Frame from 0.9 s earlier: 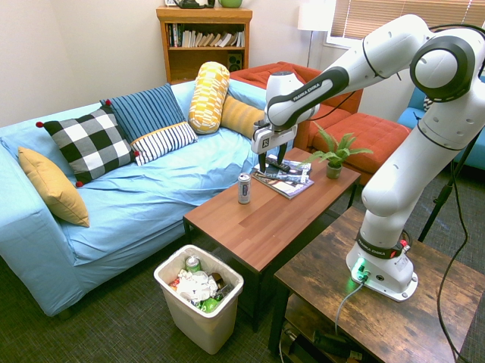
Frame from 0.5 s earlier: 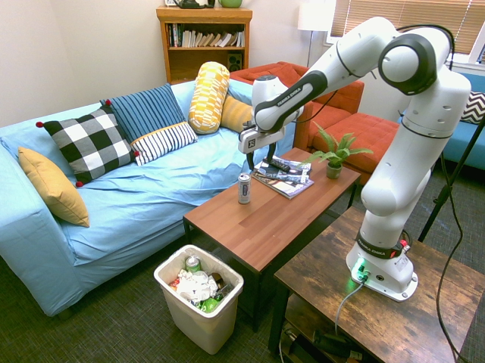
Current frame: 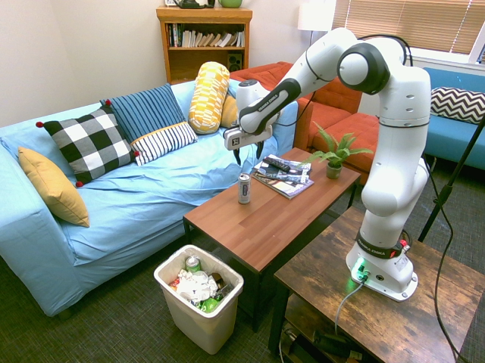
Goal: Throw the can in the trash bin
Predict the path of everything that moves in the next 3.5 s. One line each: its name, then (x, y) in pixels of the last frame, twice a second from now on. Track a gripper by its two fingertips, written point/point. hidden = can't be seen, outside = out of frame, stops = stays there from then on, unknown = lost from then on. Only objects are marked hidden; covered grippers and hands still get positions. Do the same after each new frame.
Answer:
silver drink can: (244, 189) (244, 189) (244, 189) (239, 192) (230, 198) (220, 211) (205, 251) (200, 264)
robot gripper: (239, 165)/(258, 159) (238, 177)/(256, 171) (238, 184)/(256, 178) (233, 191)/(249, 185) (226, 199)/(238, 193) (216, 214)/(226, 208) (202, 256)/(211, 247) (196, 268)/(206, 259)

